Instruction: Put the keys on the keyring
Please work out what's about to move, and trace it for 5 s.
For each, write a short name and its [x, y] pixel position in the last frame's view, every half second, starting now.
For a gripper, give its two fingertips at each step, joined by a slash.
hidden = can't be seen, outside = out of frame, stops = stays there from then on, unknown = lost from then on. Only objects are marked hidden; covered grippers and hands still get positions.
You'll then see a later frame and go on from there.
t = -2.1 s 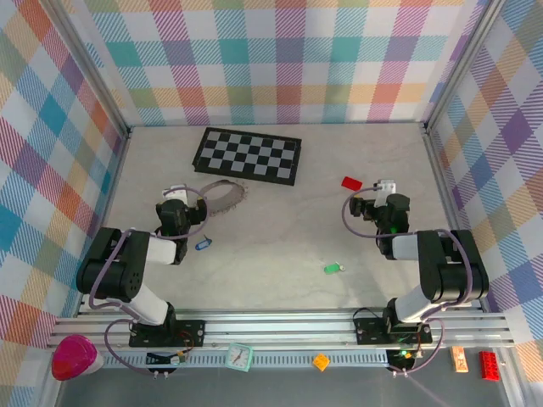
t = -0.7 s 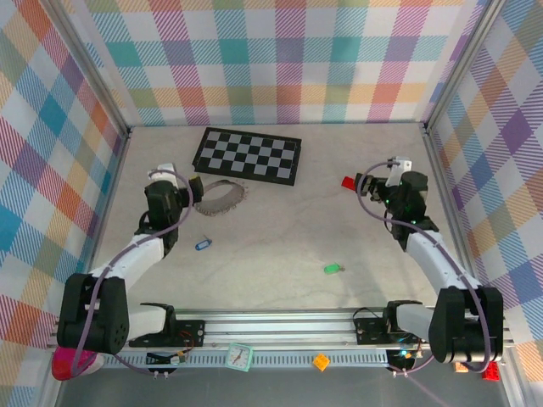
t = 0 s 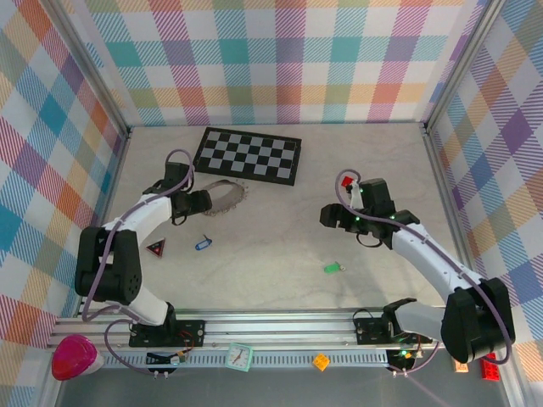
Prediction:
metal keyring plate with small rings: [220, 197] [220, 197] [220, 197] [220, 197] [226, 200] [234, 203] stops
robot's left gripper: [185, 209]/[204, 203] [191, 207]/[206, 203] [195, 209]/[203, 207] [199, 206]/[199, 206] [219, 213]/[219, 213] [248, 224]/[251, 223] [216, 209]/[230, 204] [225, 216]/[234, 213] [226, 217]/[234, 214] [229, 218]/[231, 217] [232, 218]/[232, 218]
robot's right gripper: [323, 216]/[342, 220] [318, 215]/[337, 219] [318, 215]/[337, 219] [317, 215]/[337, 219] [318, 215]/[337, 218] [319, 216]/[338, 219] [311, 218]/[330, 220] stops

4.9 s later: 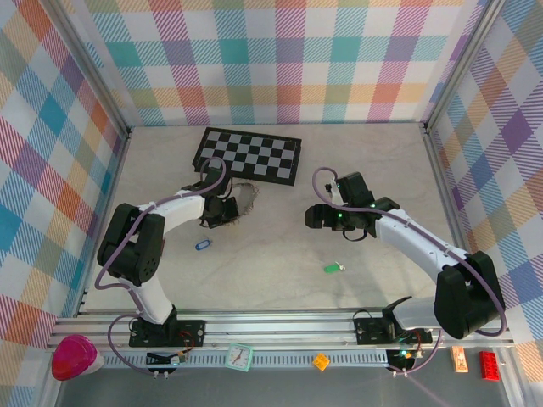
metal keyring plate with small rings: [234, 203] [239, 215] [256, 238] stops
robot's left gripper: [231, 218]/[231, 218] [247, 229]/[247, 229] [269, 251]/[269, 251] [263, 242]/[274, 238] [210, 215]/[220, 208] [194, 222]/[202, 215] [184, 227]/[193, 219] stops
robot's right gripper: [309, 220]/[329, 221] [309, 220]/[330, 221] [311, 221]/[332, 221] [312, 223]/[333, 224] [278, 255]/[291, 249] [266, 262]/[273, 256] [265, 261]/[271, 257] [269, 260]/[273, 257] stops

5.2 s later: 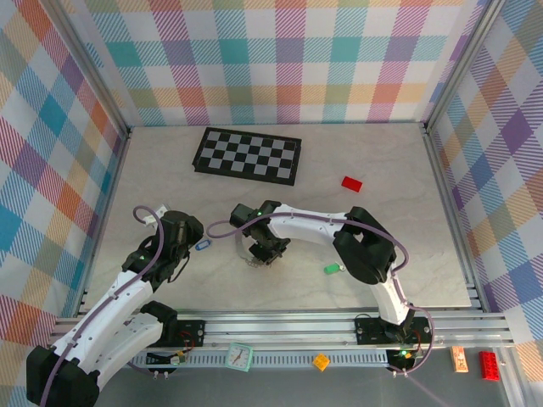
metal keyring plate with small rings: [257, 240] [258, 241] [259, 242] [255, 243] [253, 244] [255, 244] [255, 244] [256, 241] [257, 238] [259, 234] [269, 237]
robot's left gripper: [185, 231]/[194, 223] [185, 230]/[193, 223] [184, 231]/[193, 224] [184, 231]/[193, 224] [184, 231]/[193, 224] [184, 231]/[193, 224] [184, 231]/[193, 224] [184, 231]/[193, 224] [185, 229]/[194, 222] [197, 202]/[209, 199] [222, 183]/[232, 189]
robot's right gripper: [269, 259]/[274, 254] [270, 258]/[274, 255] [270, 257]/[270, 257] [259, 258]/[259, 258] [261, 257]/[261, 257] [267, 257]/[268, 257] [268, 261]/[271, 259] [270, 263]/[273, 261] [271, 260]/[271, 260] [270, 239]/[270, 239] [274, 221]/[274, 221]

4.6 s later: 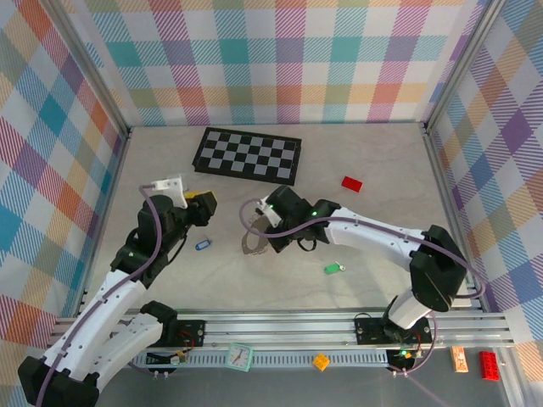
metal keyring plate with small rings: [259, 233] [272, 238] [272, 241] [268, 245] [266, 248] [267, 250] [269, 252] [269, 253] stops
robot's left gripper: [199, 193]/[211, 192] [230, 187]/[238, 193] [254, 218]/[256, 222] [261, 227]/[262, 230] [262, 237]/[262, 241] [264, 237]/[264, 241] [265, 237]/[266, 239] [266, 239]/[266, 239] [265, 241]/[265, 241] [266, 242]/[266, 242] [265, 239]/[266, 247]
robot's right gripper: [271, 235]/[271, 235] [273, 220]/[273, 220] [268, 222]/[268, 222] [267, 228]/[267, 228] [266, 231]/[266, 231] [265, 233]/[265, 233] [264, 235]/[264, 235] [274, 238]/[277, 226] [274, 244]/[275, 238] [271, 244]/[271, 237] [269, 244]/[269, 243]

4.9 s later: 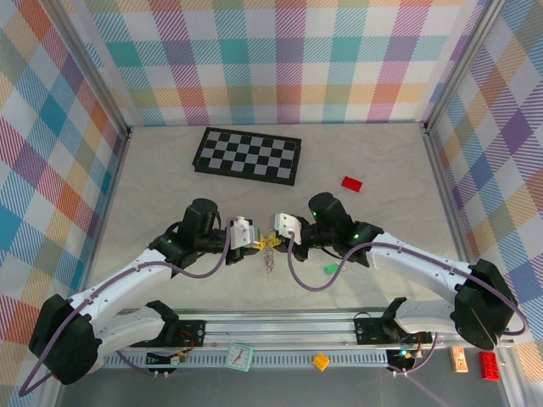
metal keyring plate with small rings: [269, 256] [267, 257] [266, 255] [264, 248] [255, 235] [248, 228] [265, 241] stops
robot's left gripper: [266, 244]/[266, 244] [251, 236]/[254, 249] [250, 242]/[252, 252] [245, 236]/[249, 245] [219, 206]/[227, 211] [215, 208]/[224, 212] [221, 207]/[229, 211] [221, 208]/[230, 211] [213, 212]/[222, 214] [209, 217]/[218, 219] [209, 217]/[218, 219]
robot's right gripper: [269, 243]/[269, 243] [266, 248]/[266, 248] [266, 246]/[266, 246] [265, 235]/[265, 235] [247, 214]/[247, 214] [264, 235]/[264, 235] [291, 247]/[291, 247] [291, 246]/[298, 238] [278, 259]/[285, 260] [275, 264]/[282, 265] [277, 263]/[282, 264]

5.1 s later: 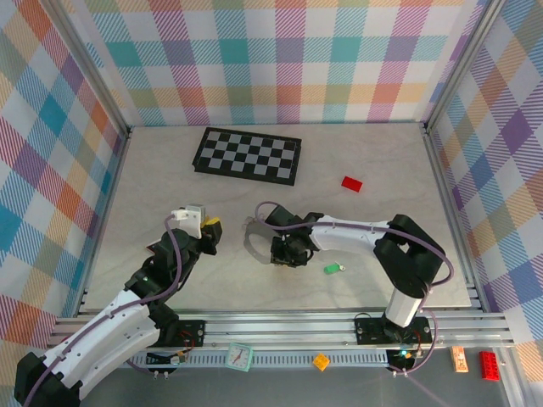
metal keyring plate with small rings: [268, 241] [268, 241] [268, 241] [267, 241] [267, 242] [266, 242] [265, 242] [265, 242] [265, 242] [265, 225] [271, 226]
robot's left gripper: [209, 217]/[217, 219] [208, 218]/[217, 219] [208, 218]/[217, 220] [207, 218]/[216, 220] [206, 218]/[215, 219] [206, 219]/[215, 221] [206, 219]/[214, 221] [205, 219]/[214, 220] [204, 219]/[213, 220] [207, 213]/[217, 216] [223, 195]/[232, 200]
robot's right gripper: [276, 262]/[282, 263] [277, 260]/[283, 261] [277, 261]/[282, 263] [279, 262]/[279, 262] [279, 257]/[279, 257] [276, 259]/[276, 259] [272, 261]/[275, 261] [272, 262]/[275, 262] [273, 262]/[273, 262] [279, 234]/[279, 234] [287, 218]/[287, 218]

